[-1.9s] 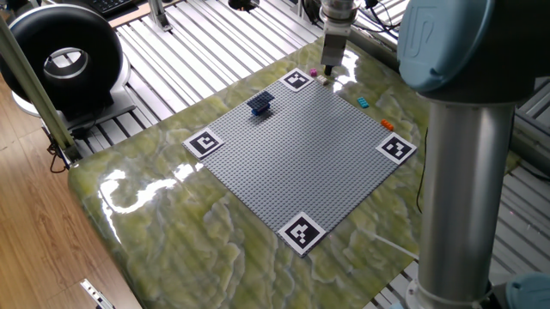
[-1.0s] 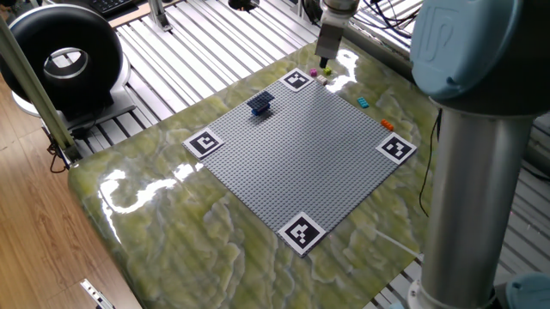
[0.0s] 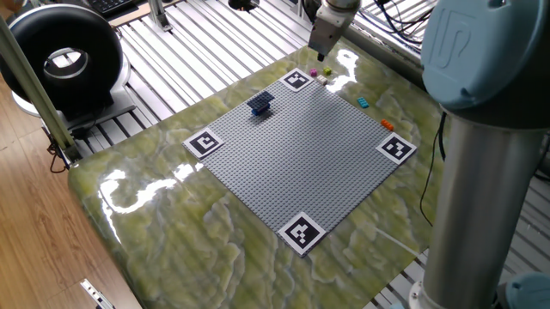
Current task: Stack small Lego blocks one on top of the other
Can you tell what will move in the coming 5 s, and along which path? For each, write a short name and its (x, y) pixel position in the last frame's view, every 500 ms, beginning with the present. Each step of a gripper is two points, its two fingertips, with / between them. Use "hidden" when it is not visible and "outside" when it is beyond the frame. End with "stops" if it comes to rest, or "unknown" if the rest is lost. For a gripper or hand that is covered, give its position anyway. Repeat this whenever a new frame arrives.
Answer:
tan Lego plate: hidden hidden (297, 58) (286, 61) (281, 65) (275, 69) (269, 76) (263, 83) (257, 91) stops
robot gripper: (320, 61)/(327, 50) (314, 58)/(321, 48) (294, 66)/(306, 54) (278, 70)/(292, 58) (273, 73)/(287, 61) (268, 77)/(282, 65) (264, 84)/(275, 71) (260, 90)/(267, 77) (257, 97)/(259, 83) (260, 99)/(256, 85) (264, 101)/(254, 88)

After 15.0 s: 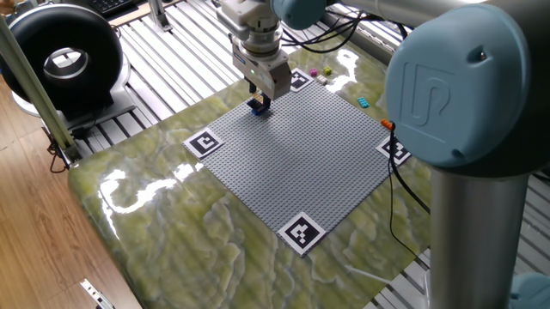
tan Lego plate: (259, 98) (259, 98) (259, 98) (259, 99) hidden hidden hidden hidden hidden (306, 64) (306, 64)
robot gripper: (266, 106)/(253, 93) (266, 106)/(253, 93) (266, 106)/(253, 93) (266, 106)/(253, 93) (265, 107)/(253, 95) (265, 106)/(254, 95) (268, 97)/(257, 86) (279, 74)/(270, 63) (297, 58)/(289, 47) (302, 49)/(297, 39) (301, 51)/(296, 40)

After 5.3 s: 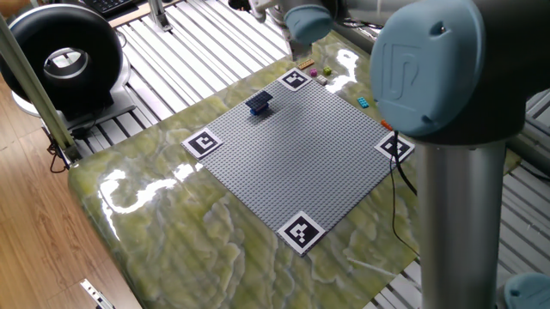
robot gripper: (299, 57)/(296, 45) (304, 66)/(301, 55) (309, 64)/(305, 52) (311, 64)/(307, 53) (313, 66)/(309, 54) (319, 71)/(314, 59) (326, 78)/(316, 66) stops

